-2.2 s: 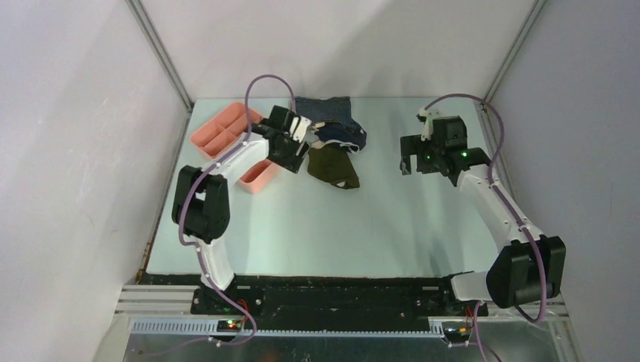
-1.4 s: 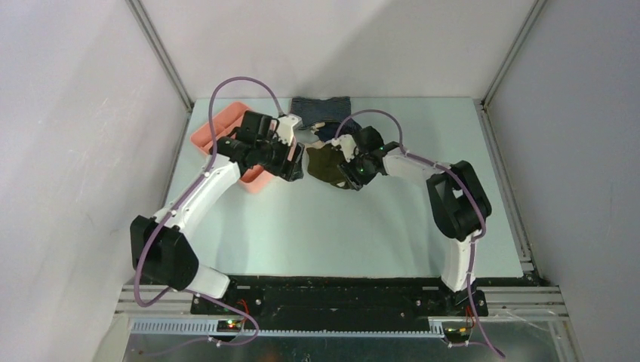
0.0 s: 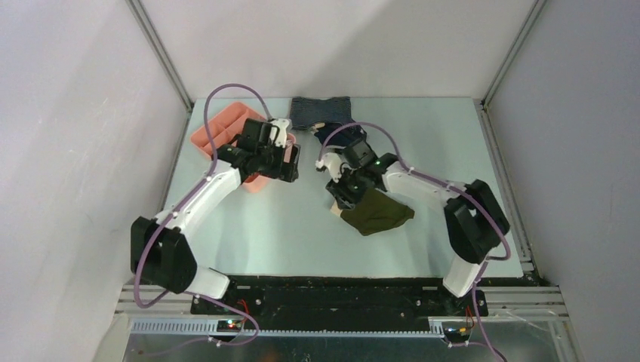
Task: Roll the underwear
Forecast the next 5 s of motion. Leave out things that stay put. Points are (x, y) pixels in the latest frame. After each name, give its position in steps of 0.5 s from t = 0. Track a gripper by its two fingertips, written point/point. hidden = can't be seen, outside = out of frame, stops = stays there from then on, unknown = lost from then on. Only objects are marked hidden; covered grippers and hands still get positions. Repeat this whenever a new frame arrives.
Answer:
olive green underwear with cream waistband: (371, 207) (371, 207) (371, 207) (361, 205) (357, 205) (364, 207) (364, 207) (364, 207) (354, 203) (336, 194) (336, 194)
robot's left gripper: (273, 169)/(296, 175) (253, 174)/(279, 178) (253, 173)/(279, 177) (259, 175)/(283, 179) (269, 165)/(291, 168) (308, 175)/(320, 181) (347, 184)/(350, 197) (350, 193)/(351, 198) (335, 179)/(335, 179) (316, 177)/(316, 177) (316, 177)/(316, 177)
robot's right gripper: (339, 207)/(344, 199) (331, 211)/(336, 201) (330, 218)/(336, 204) (330, 199)/(330, 199) (380, 151)/(385, 147) (404, 171)/(422, 170) (407, 192)/(423, 196) (406, 192)/(421, 197) (404, 185)/(419, 190) (375, 168)/(387, 168) (353, 162)/(362, 159)

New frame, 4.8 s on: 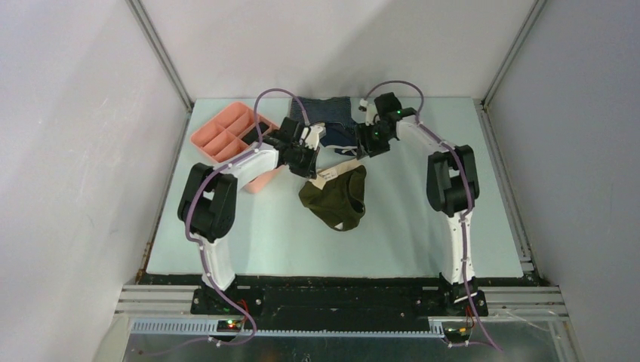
olive green underwear with cream waistband: (336, 194) (336, 194) (337, 194) (344, 141) (344, 175) (351, 218) (355, 219) (357, 220) (351, 215) (340, 205) (339, 204)
robot's left gripper: (316, 177)/(316, 177) (316, 177)/(316, 177) (314, 177)/(314, 177) (299, 130)/(299, 130) (303, 166)/(303, 166) (315, 175)/(320, 176) (307, 168)/(315, 169) (342, 178)/(342, 178) (328, 178)/(328, 178) (310, 174)/(310, 174) (311, 173)/(311, 173)
robot's right gripper: (358, 158)/(369, 156) (357, 164)/(364, 161) (360, 163)/(360, 163) (385, 127)/(385, 127) (392, 183)/(392, 183) (395, 190)/(399, 191) (398, 159)/(403, 160) (392, 194)/(392, 194) (390, 192)/(390, 192) (390, 163)/(391, 163) (378, 194)/(378, 194)

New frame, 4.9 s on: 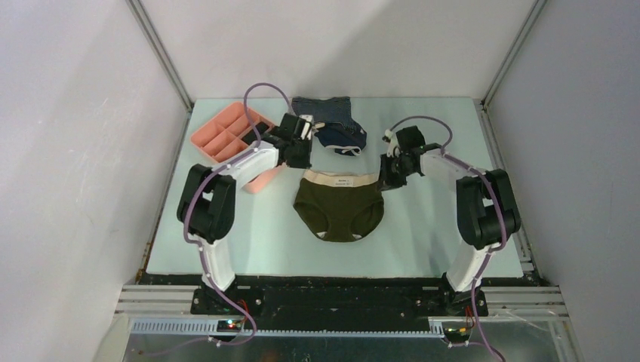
olive green underwear with cream waistband: (339, 204) (340, 205) (349, 199) (358, 194) (356, 195) (354, 195) (352, 195) (351, 195) (341, 194) stops
robot's left gripper: (310, 167)/(310, 167) (307, 180)/(307, 180) (303, 176)/(318, 178) (312, 167)/(322, 167) (318, 169)/(318, 169) (310, 176)/(310, 176) (309, 176)/(309, 176) (309, 176)/(309, 176) (303, 174)/(303, 174) (301, 156)/(301, 156) (327, 150)/(327, 150)
robot's right gripper: (377, 189)/(377, 189) (381, 196)/(381, 196) (394, 177)/(394, 177) (377, 160)/(380, 159) (365, 175)/(370, 173) (314, 213)/(317, 205) (311, 211)/(315, 202) (312, 216)/(317, 206) (309, 208)/(309, 208) (303, 194)/(303, 194) (335, 189)/(335, 189)

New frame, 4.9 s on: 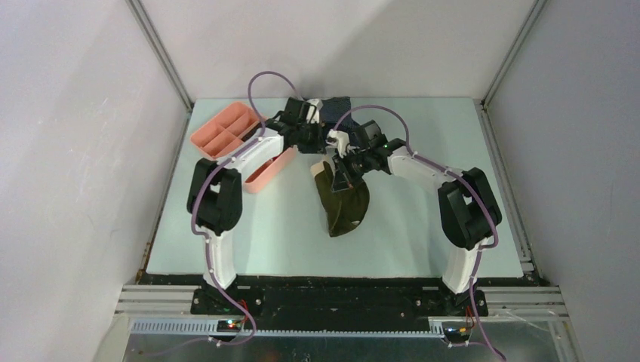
olive green underwear with cream waistband: (342, 196) (344, 194) (346, 192) (347, 191) (347, 194) (347, 198) (346, 199) (349, 200) (356, 201) stops
robot's left gripper: (324, 152)/(324, 152) (337, 150)/(337, 150) (340, 149)/(340, 149) (319, 143)/(336, 144) (309, 172)/(325, 173) (310, 175)/(326, 176) (314, 175)/(323, 177) (326, 159)/(338, 162) (328, 167)/(340, 170) (330, 183)/(331, 184) (334, 211)/(338, 213)
robot's right gripper: (333, 189)/(333, 189) (352, 183)/(352, 183) (357, 184)/(357, 184) (373, 172)/(385, 169) (361, 181)/(370, 180) (354, 202)/(369, 202) (366, 167)/(367, 167) (367, 180)/(367, 180) (380, 185)/(382, 186) (365, 174)/(365, 174) (371, 184)/(371, 184)

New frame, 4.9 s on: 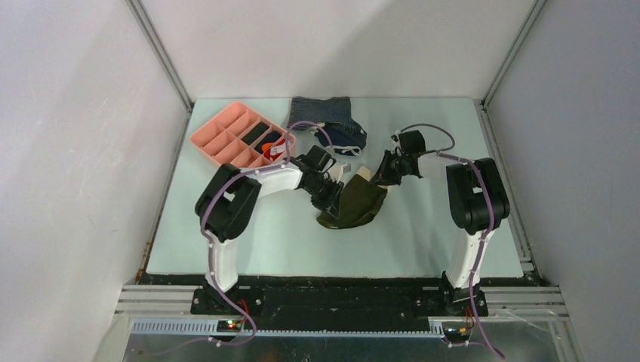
robot's left gripper: (335, 215)/(338, 216) (322, 185)/(328, 189) (329, 187)/(334, 190) (337, 222)/(339, 223) (335, 221)/(338, 223) (336, 195)/(337, 210) (342, 203)/(340, 217) (352, 202)/(354, 205) (345, 205)/(345, 205) (344, 221)/(344, 221) (329, 210)/(337, 218)
robot's right gripper: (371, 183)/(371, 183) (370, 193)/(376, 194) (381, 176)/(381, 176) (377, 187)/(377, 187) (377, 181)/(378, 181) (378, 176)/(382, 172) (381, 190)/(384, 185) (380, 185)/(382, 183) (369, 194)/(369, 194) (369, 216)/(369, 216) (373, 205)/(376, 200)

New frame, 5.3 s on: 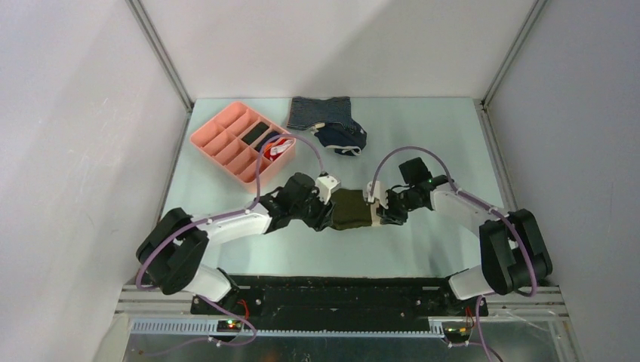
olive green underwear with cream waistband: (355, 208) (354, 208) (352, 208) (341, 209) (340, 210) (340, 210) (340, 210) (340, 210) (339, 210) (344, 217) (346, 224)
robot's left gripper: (324, 215)/(332, 222) (321, 213)/(329, 221) (320, 216)/(328, 224) (331, 229)/(334, 242) (336, 230)/(337, 241) (334, 231)/(336, 241) (336, 224)/(337, 234) (336, 230)/(337, 240) (338, 234)/(338, 234) (330, 224)/(330, 224) (325, 219)/(328, 230)
robot's right gripper: (380, 222)/(380, 215) (379, 226)/(378, 218) (376, 221)/(376, 221) (372, 230)/(372, 230) (372, 230)/(372, 230) (372, 230)/(372, 230) (372, 230)/(372, 230) (372, 230)/(372, 230) (372, 230)/(372, 230) (375, 241)/(375, 241) (376, 246)/(376, 246)

